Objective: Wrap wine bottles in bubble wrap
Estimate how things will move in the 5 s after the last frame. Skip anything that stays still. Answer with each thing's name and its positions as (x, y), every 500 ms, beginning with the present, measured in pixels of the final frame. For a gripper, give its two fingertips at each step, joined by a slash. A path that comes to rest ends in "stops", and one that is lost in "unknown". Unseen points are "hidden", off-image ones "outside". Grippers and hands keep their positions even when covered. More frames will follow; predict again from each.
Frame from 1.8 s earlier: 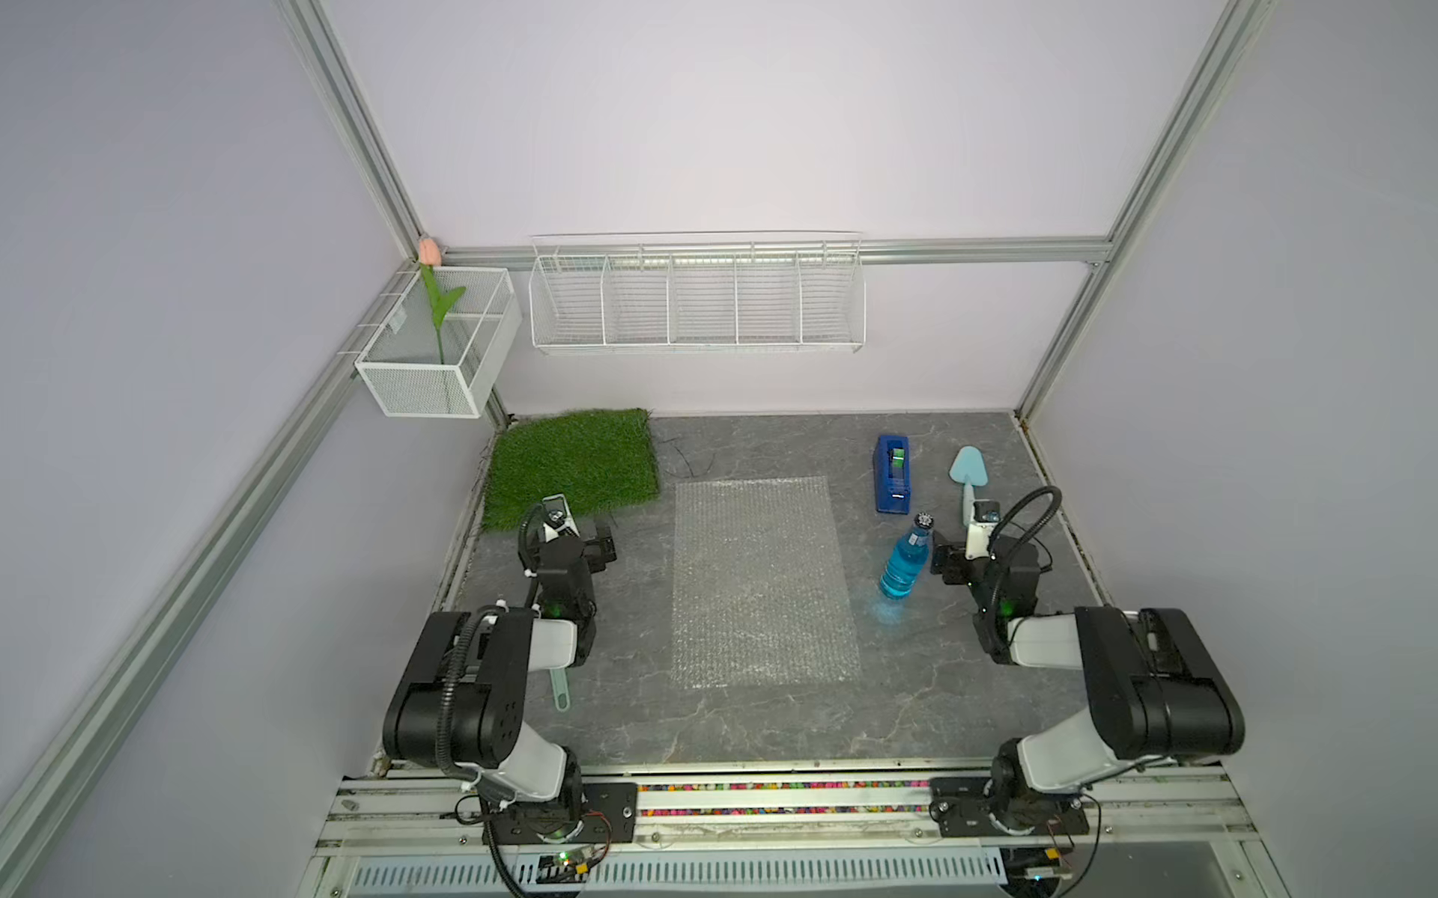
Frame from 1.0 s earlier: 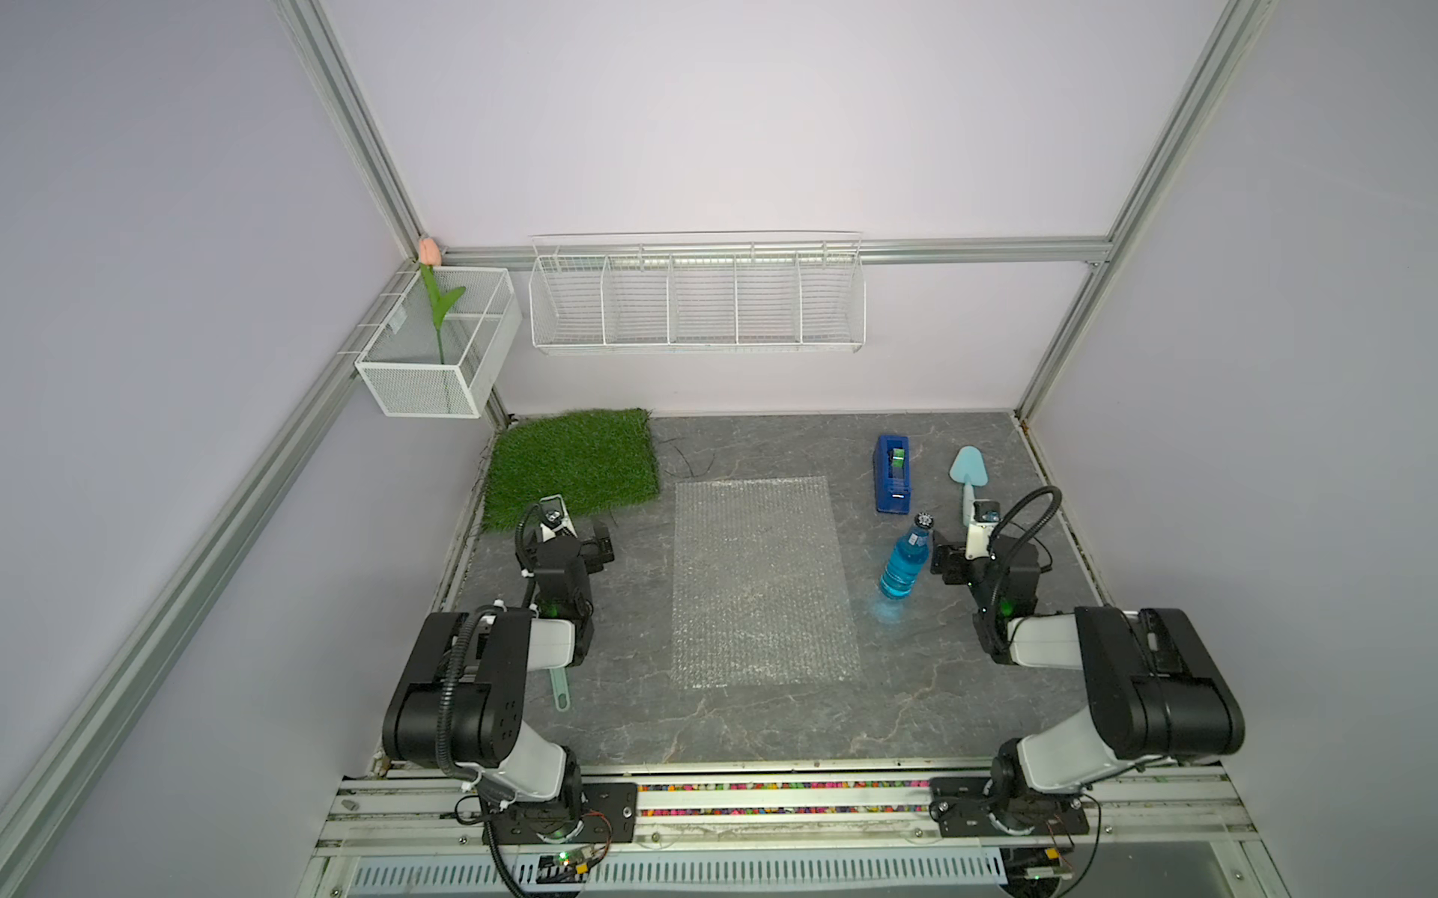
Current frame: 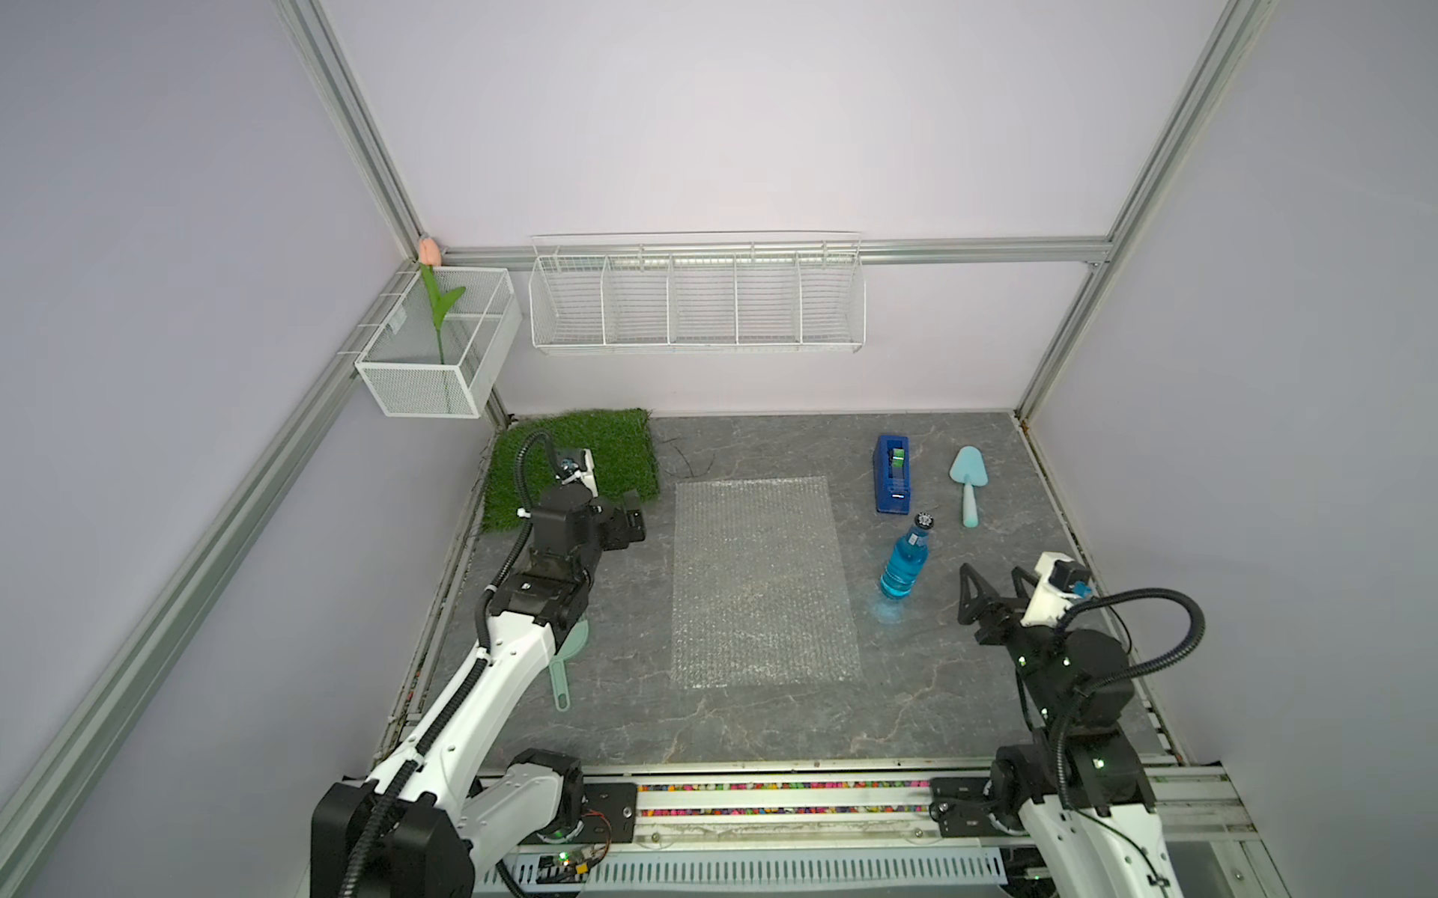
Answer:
blue glass bottle: (906, 561) (906, 561) (906, 561) (898, 559) (883, 563) (866, 569) (835, 620) (805, 654) (792, 648) stops
robot's left gripper: (570, 500)/(632, 493) (575, 517)/(635, 508) (583, 523)/(641, 515) (587, 532)/(644, 524) (638, 567)/(679, 560) (694, 599)/(695, 598) (699, 592)/(701, 592) (634, 560)/(653, 554) (623, 562)/(644, 557) (615, 564)/(641, 558) (602, 551)/(643, 544)
robot's right gripper: (965, 565)/(1015, 569) (906, 579)/(955, 572) (883, 560)/(931, 553) (876, 553)/(912, 548) (872, 554)/(900, 547) (854, 573)/(874, 549) (833, 651)/(831, 616) (814, 675)/(804, 643) (795, 662)/(785, 631) (795, 663)/(788, 633) (788, 651)/(785, 602)

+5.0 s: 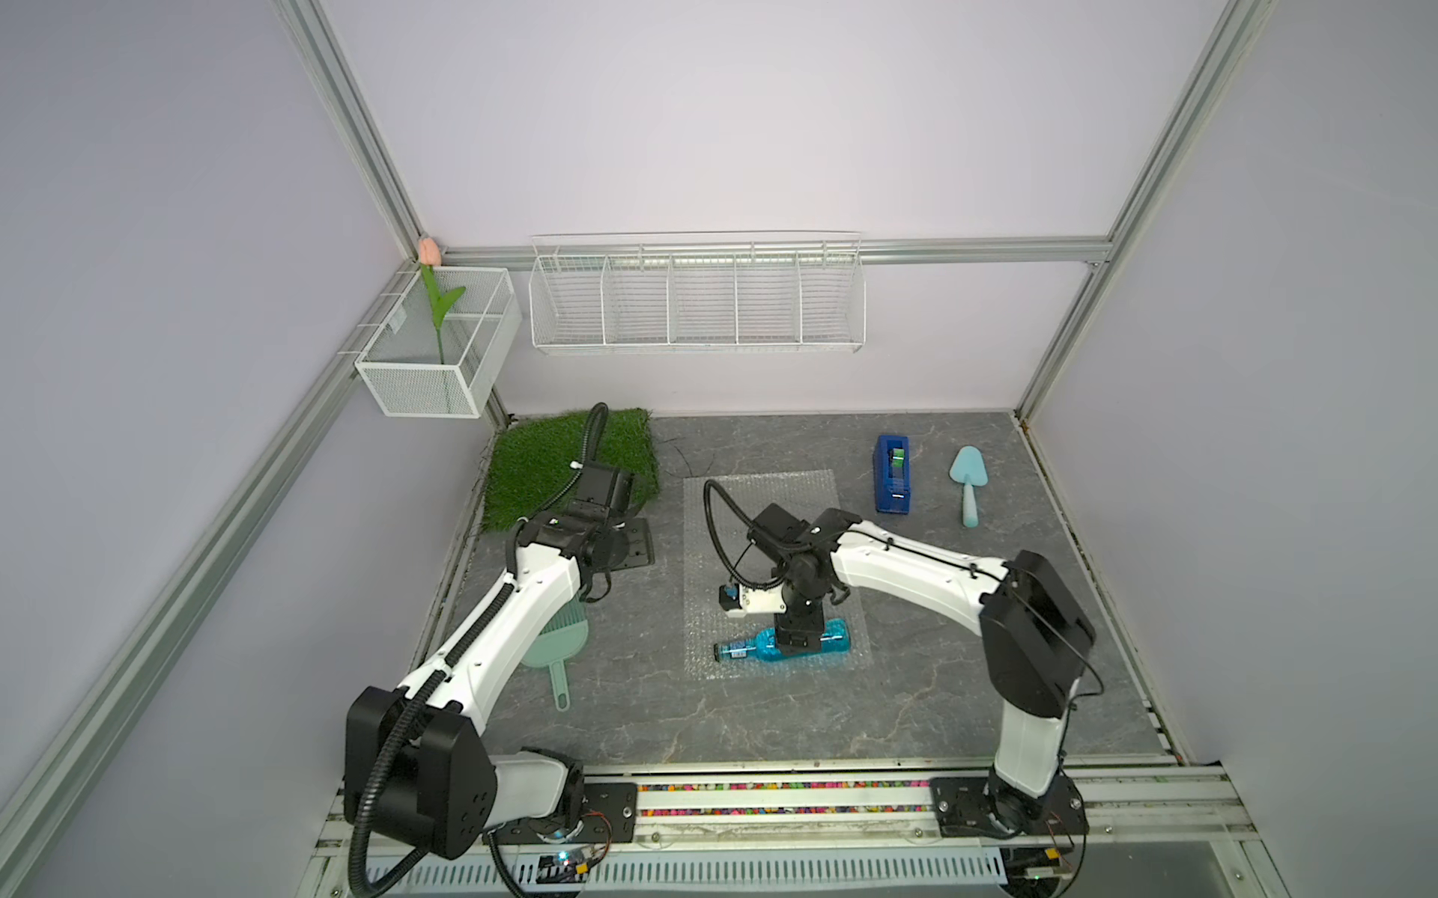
robot's left gripper: (602, 551)/(643, 543) (689, 524)/(741, 558) (764, 607)/(784, 667) (769, 618)/(780, 676) (776, 613)/(784, 657) (770, 609)/(776, 641) (769, 606)/(777, 636) (776, 609)/(784, 634) stops
robot's right gripper: (788, 651)/(785, 602) (873, 554)/(910, 526) (925, 533)/(971, 525) (920, 529)/(965, 521) (920, 523)/(964, 514) (907, 527)/(948, 510) (896, 577)/(929, 532) (867, 679)/(863, 619) (829, 658)/(823, 605) (824, 648)/(818, 595) (824, 641)/(818, 599)

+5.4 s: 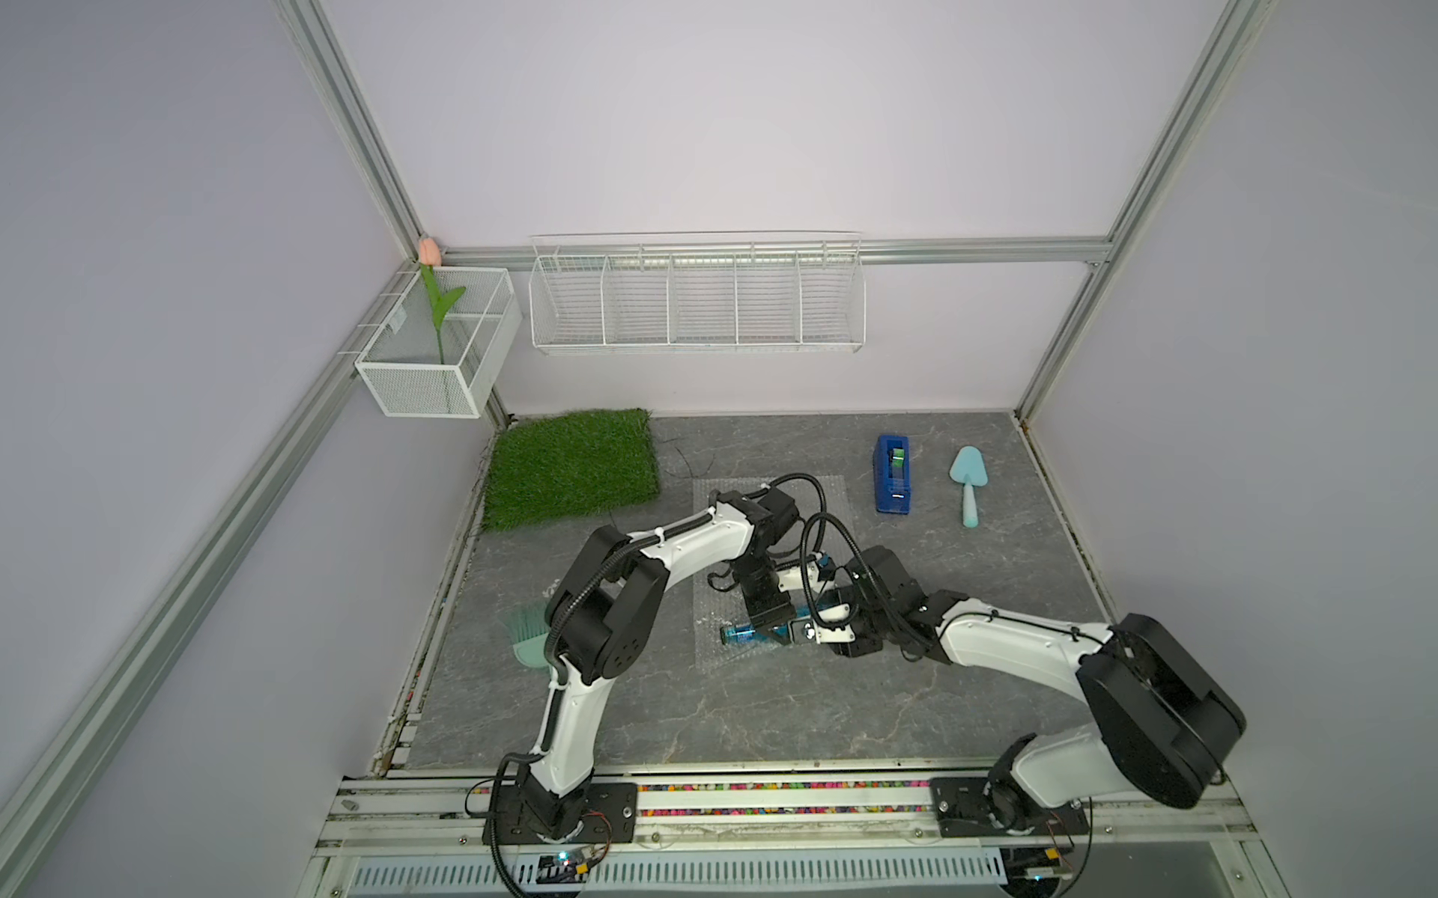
robot's left gripper: (779, 617)/(787, 640) (732, 563)/(757, 606) (673, 557)/(703, 611) (763, 598)/(768, 653) (793, 596)/(795, 634) (799, 604)/(798, 635) (799, 606)/(801, 637) (798, 624)/(801, 655) stops
robot's right gripper: (825, 634)/(819, 603) (826, 638)/(821, 607) (830, 641)/(828, 613) (827, 639)/(828, 617) (828, 639)/(828, 617) (827, 635)/(829, 602) (843, 592)/(858, 551) (898, 581)/(930, 533) (880, 694)/(874, 632) (840, 678)/(831, 624) (837, 664)/(831, 611)

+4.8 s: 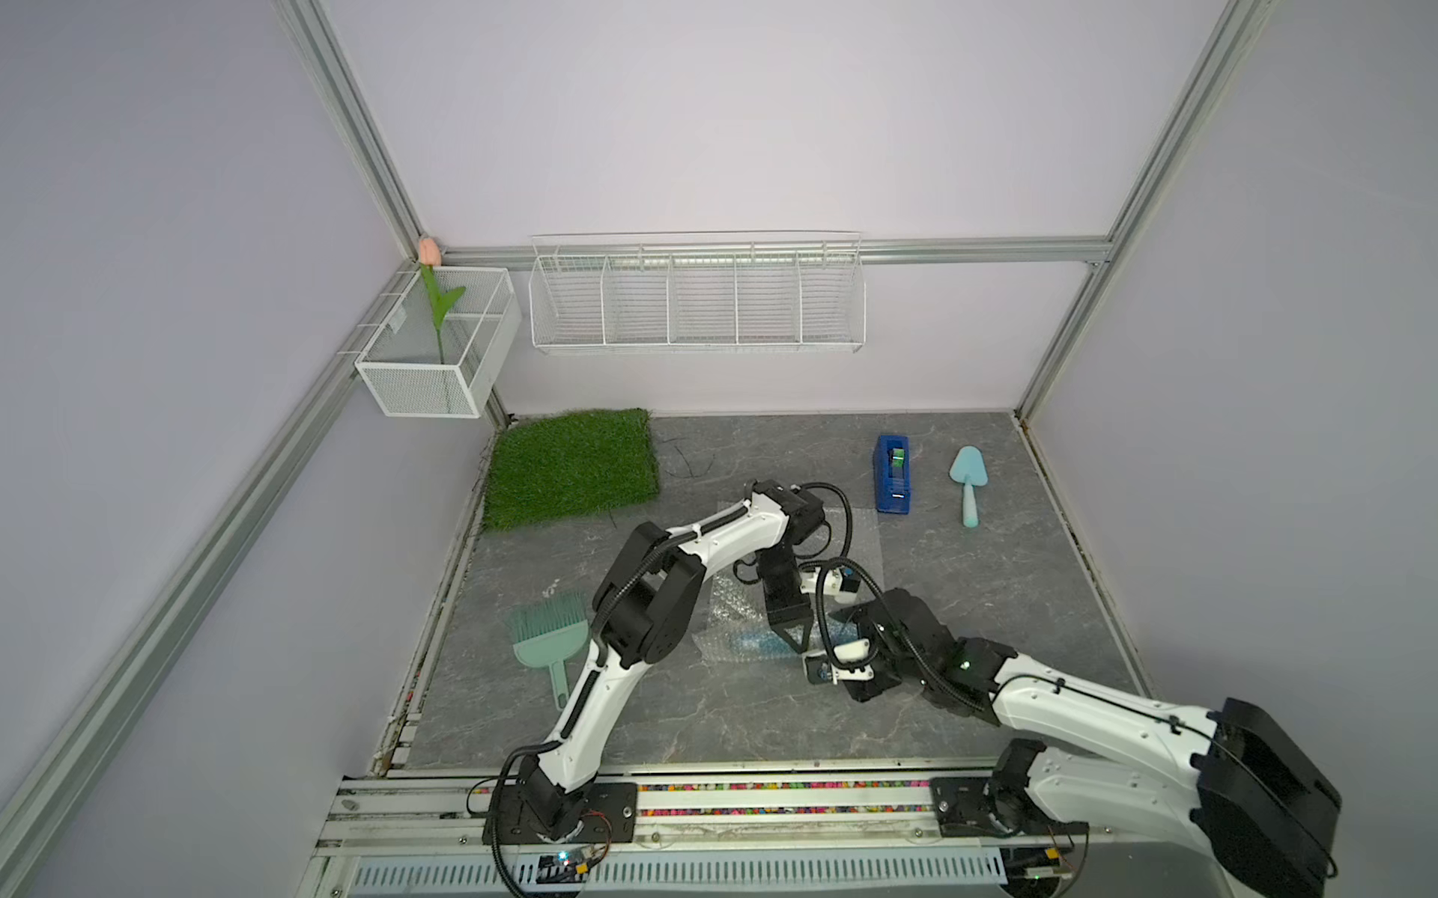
robot's left gripper: (798, 631)/(803, 651) (798, 631)/(803, 650) (795, 626)/(801, 645) (792, 620)/(800, 642) (772, 588)/(787, 629) (715, 551)/(738, 596) (718, 568)/(736, 630) (784, 593)/(784, 645) (799, 602)/(799, 634) (800, 611)/(801, 643) (784, 622)/(788, 654)
robot's right gripper: (839, 667)/(832, 614) (833, 671)/(825, 617) (828, 654)/(823, 609) (826, 640)/(821, 609) (823, 637)/(818, 606) (828, 638)/(824, 607) (829, 640)/(826, 613) (833, 646)/(831, 621) (835, 643)/(835, 616) (840, 601)/(852, 557) (880, 595)/(904, 545)

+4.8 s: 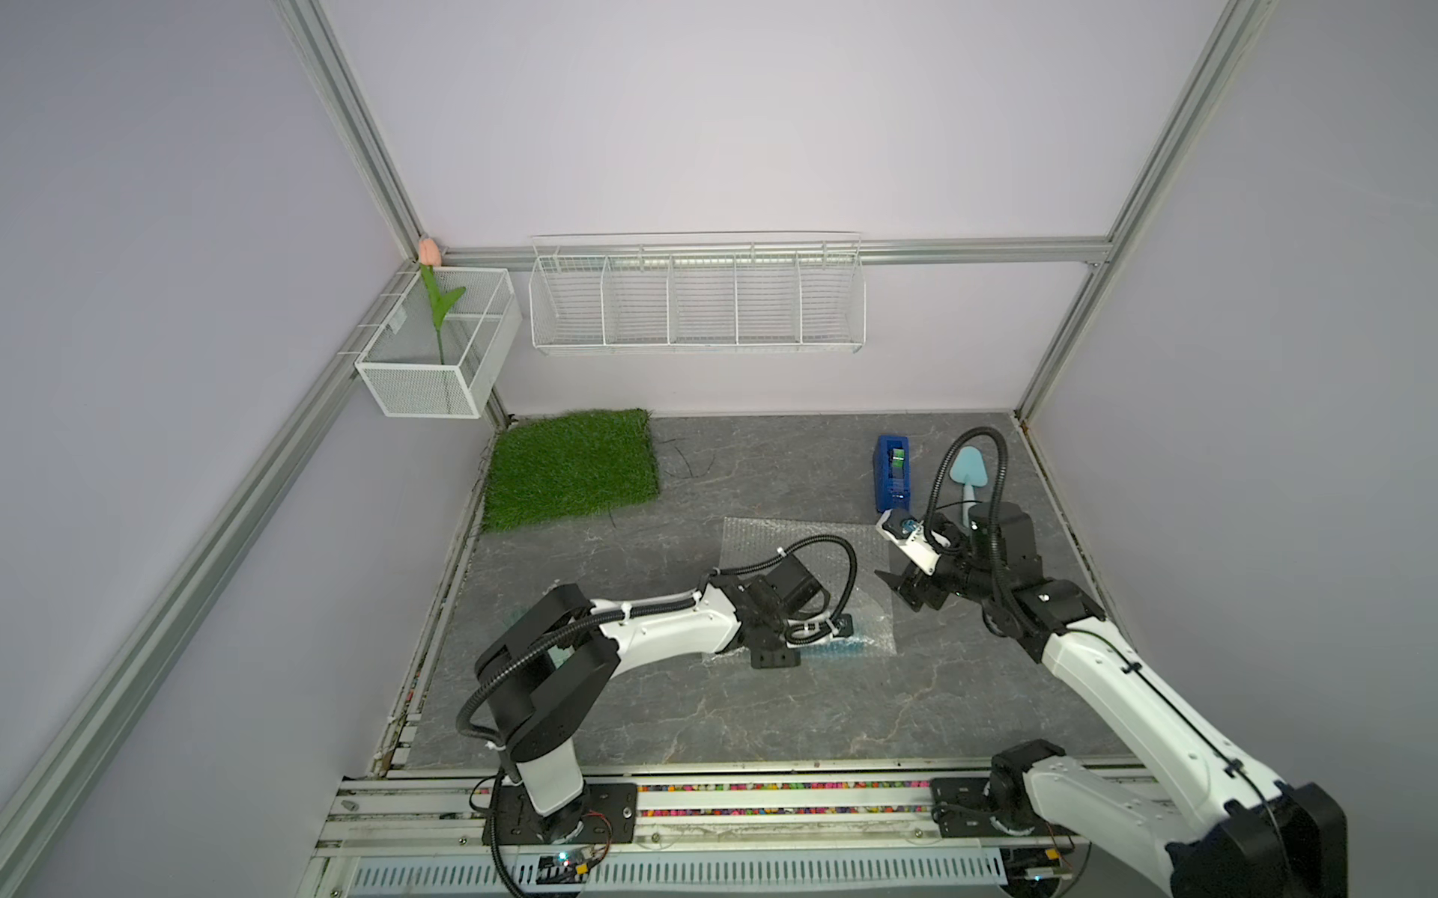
blue glass bottle: (802, 640) (798, 638) (795, 638) (793, 640) (792, 639) (794, 626) (802, 611) (804, 613) (804, 615) (799, 620) (793, 611)
robot's left gripper: (787, 622)/(789, 655) (783, 625)/(788, 651) (783, 630)/(789, 650) (782, 630)/(788, 650) (765, 604)/(780, 643) (687, 553)/(716, 602) (785, 586)/(786, 645) (811, 596)/(810, 632) (811, 601)/(810, 631) (798, 604)/(801, 635) (798, 604)/(802, 626)
robot's right gripper: (878, 571)/(907, 528) (859, 678)/(856, 619) (830, 657)/(821, 606) (828, 646)/(821, 608) (829, 643)/(823, 613) (831, 640)/(829, 611) (830, 637)/(830, 614) (832, 637)/(832, 615) (838, 603)/(847, 561) (881, 602)/(905, 551) (850, 674)/(845, 611)

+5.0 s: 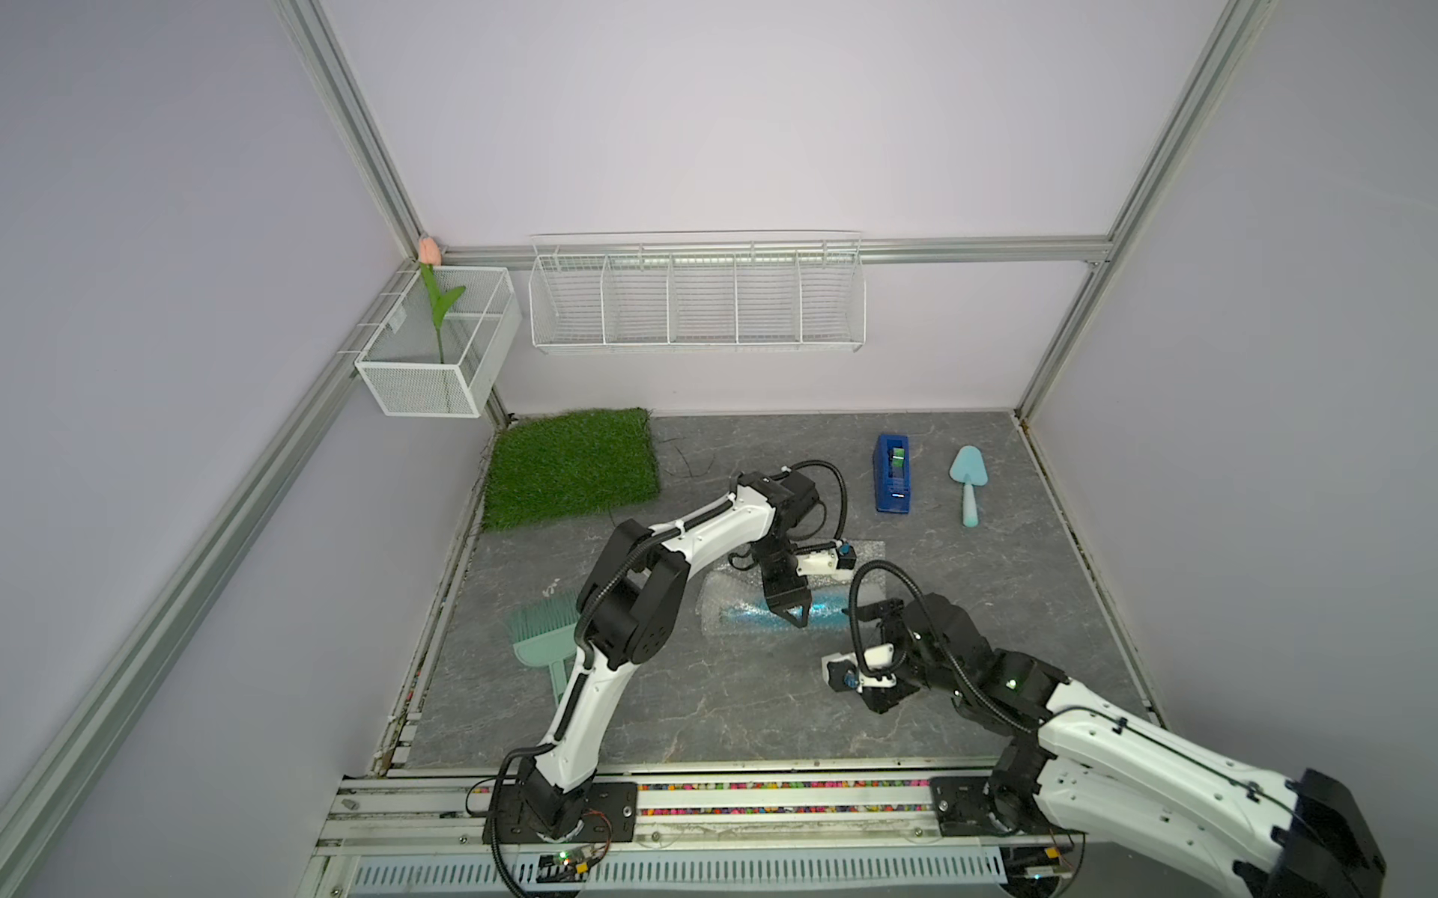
robot's left gripper: (798, 604)/(802, 626) (797, 610)/(802, 630) (796, 608)/(801, 632) (725, 540)/(750, 584) (728, 563)/(744, 623) (796, 598)/(795, 648) (801, 599)/(802, 629) (795, 589)/(799, 616) (796, 590)/(801, 610) (796, 607)/(802, 626) (784, 609)/(795, 638)
robot's right gripper: (850, 674)/(845, 611) (832, 643)/(828, 595) (831, 628)/(828, 597) (831, 629)/(828, 596) (835, 631)/(832, 603) (835, 634)/(833, 608) (844, 597)/(853, 551) (883, 609)/(903, 556) (845, 661)/(841, 607) (828, 636)/(823, 588) (826, 629)/(822, 599)

